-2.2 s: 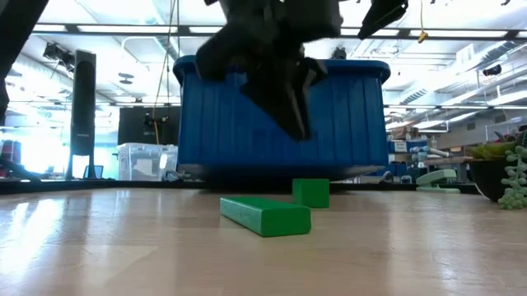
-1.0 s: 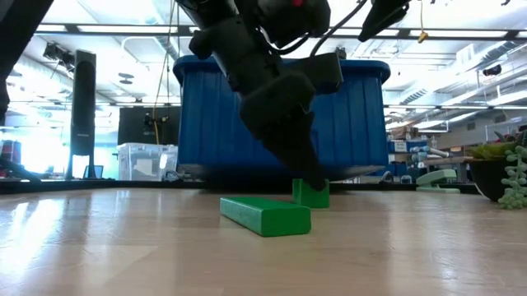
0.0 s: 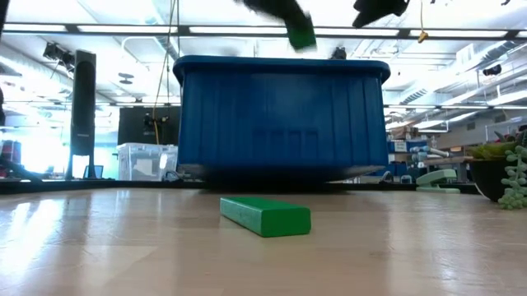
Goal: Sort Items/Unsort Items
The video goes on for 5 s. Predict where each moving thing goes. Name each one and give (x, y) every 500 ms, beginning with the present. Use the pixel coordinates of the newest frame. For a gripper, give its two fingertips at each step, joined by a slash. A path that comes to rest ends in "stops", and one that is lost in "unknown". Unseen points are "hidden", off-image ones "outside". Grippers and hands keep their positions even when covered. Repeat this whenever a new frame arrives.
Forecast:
small green cube: (301, 35) hidden hidden hidden hidden (261, 49) (255, 54) hidden hidden hidden hidden
left gripper: (303, 31)/(310, 27) outside outside outside outside (189, 29)/(184, 32) (193, 36)/(188, 46) (197, 34)/(194, 49) (204, 38)/(206, 56) (222, 79)/(241, 92) (228, 146)/(271, 148)
right gripper: (353, 7)/(353, 26) outside outside outside outside (256, 37)/(263, 47) (246, 47)/(256, 56) (252, 32)/(263, 38) (274, 2)/(280, 3) outside outside

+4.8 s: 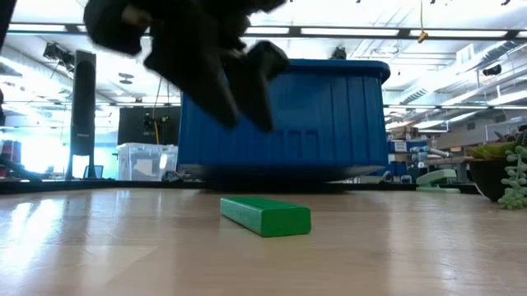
long green block: (264, 216) (264, 216) (262, 216) (263, 216) (273, 177) (287, 110) hidden hidden hidden hidden hidden
left gripper: (232, 127)/(270, 132) (222, 173)/(273, 172) (213, 201)/(270, 199) (221, 213)/(266, 208) (243, 178)/(273, 172) (268, 113)/(286, 108) outside outside outside outside outside

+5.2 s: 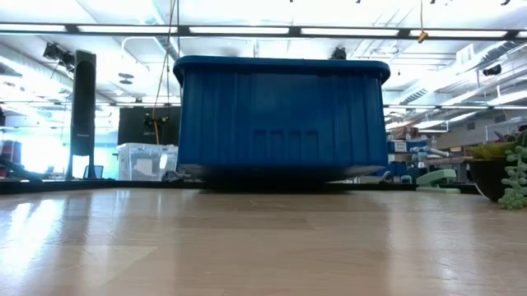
long green block: hidden hidden hidden (254, 1) (265, 23) hidden hidden hidden hidden hidden hidden
left gripper: outside outside outside (173, 8)/(168, 23) (173, 18)/(169, 32) (172, 21)/(169, 35) (172, 21)/(169, 35) (180, 19)/(177, 36) outside outside (160, 26)/(175, 29)
right gripper: outside outside outside outside (267, 29)/(271, 36) (250, 43)/(260, 50) outside (413, 7)/(417, 9) (389, 17)/(393, 20) (353, 34)/(357, 36) (333, 46)/(337, 49)

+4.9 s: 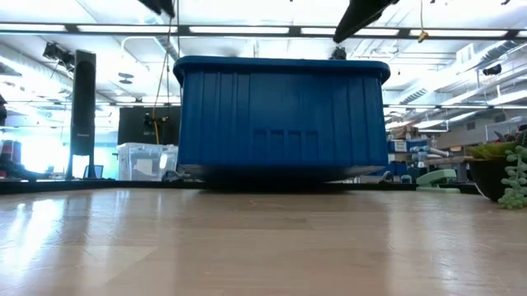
left gripper: (160, 15)/(174, 17) (163, 72)/(180, 76) (154, 123)/(171, 124) (160, 138)/(175, 137) (202, 77)/(217, 71) (217, 75)/(229, 71) (217, 88)/(228, 87) (201, 86)/(214, 83) (184, 83)/(199, 80) (183, 82)/(198, 79) (193, 82)/(206, 80)
right gripper: (333, 40)/(337, 44) (329, 67)/(338, 71) (335, 77)/(342, 80) (341, 85)/(347, 87) (324, 36)/(331, 45) (322, 52)/(328, 58) (326, 77)/(332, 80) (334, 62)/(340, 66) (343, 47)/(348, 51) (340, 50)/(346, 54) (331, 65)/(339, 68)

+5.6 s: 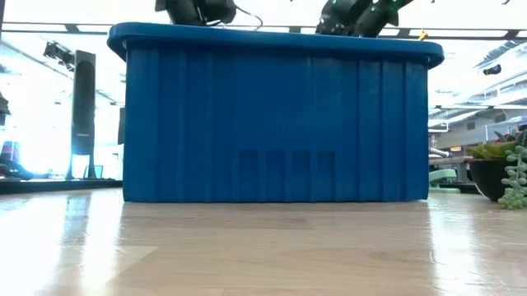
left gripper: (206, 82)/(217, 81) (207, 84)/(223, 82) (223, 90)/(235, 89) (225, 67)/(234, 65) (224, 36)/(230, 34) (224, 16)/(227, 14) (228, 28)/(231, 26) (231, 36)/(234, 34) stops
right gripper: (319, 82)/(329, 86) (315, 86)/(328, 89) (310, 83)/(318, 86) (317, 64)/(323, 65) (327, 40)/(333, 41) (343, 31)/(349, 32) (355, 73)/(361, 75) (366, 115)/(372, 116) (375, 155)/(381, 156) (375, 150)/(390, 151) (366, 90)/(383, 92)

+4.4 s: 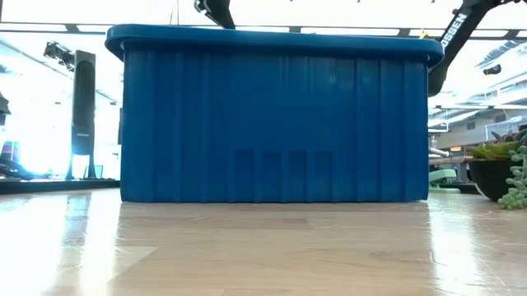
gray slotted divider panel: hidden hidden hidden hidden hidden hidden hidden hidden hidden (321, 44) (346, 45)
left gripper: (234, 36)/(237, 35) (234, 36)/(237, 35) (223, 29)/(227, 27) (213, 22)/(216, 20) stops
right gripper: (375, 164)/(390, 166) (375, 90)/(391, 92) (333, 88)/(350, 89) (292, 85)/(309, 87) (278, 80)/(295, 81) (276, 88)/(291, 90) (276, 92)/(286, 93) (279, 79)/(285, 81) (276, 50)/(283, 51) (284, 26)/(291, 26) (330, 22)/(336, 20)

